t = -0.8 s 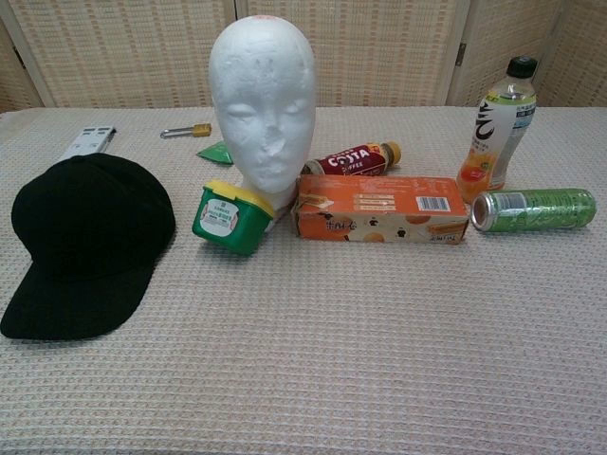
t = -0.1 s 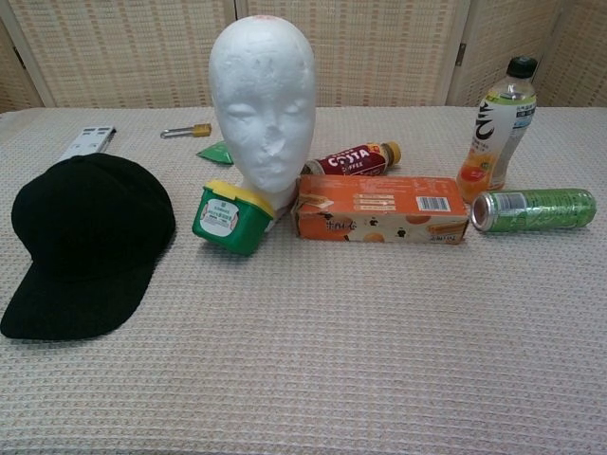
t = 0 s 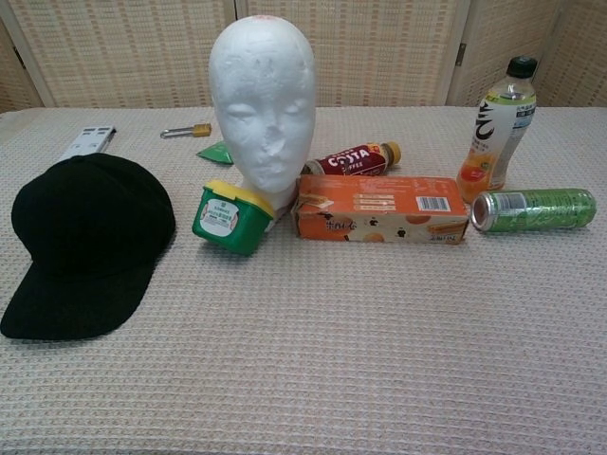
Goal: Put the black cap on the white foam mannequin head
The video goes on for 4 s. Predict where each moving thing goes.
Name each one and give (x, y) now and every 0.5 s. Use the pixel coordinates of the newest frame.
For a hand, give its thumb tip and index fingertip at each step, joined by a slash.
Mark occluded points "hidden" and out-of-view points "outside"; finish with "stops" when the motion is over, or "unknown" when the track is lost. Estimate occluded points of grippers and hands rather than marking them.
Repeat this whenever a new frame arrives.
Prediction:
black cap: (89, 245) (89, 245) (89, 246) (93, 234) (98, 200) (84, 117) (91, 14) (198, 0) (251, 47)
left robot hand: outside (57, 358)/(66, 322) (59, 346)/(65, 321) (51, 315)/(56, 300) (34, 255)/(36, 243) (23, 211)/(21, 199) outside (141, 5)/(142, 0) (152, 62)/(150, 51)

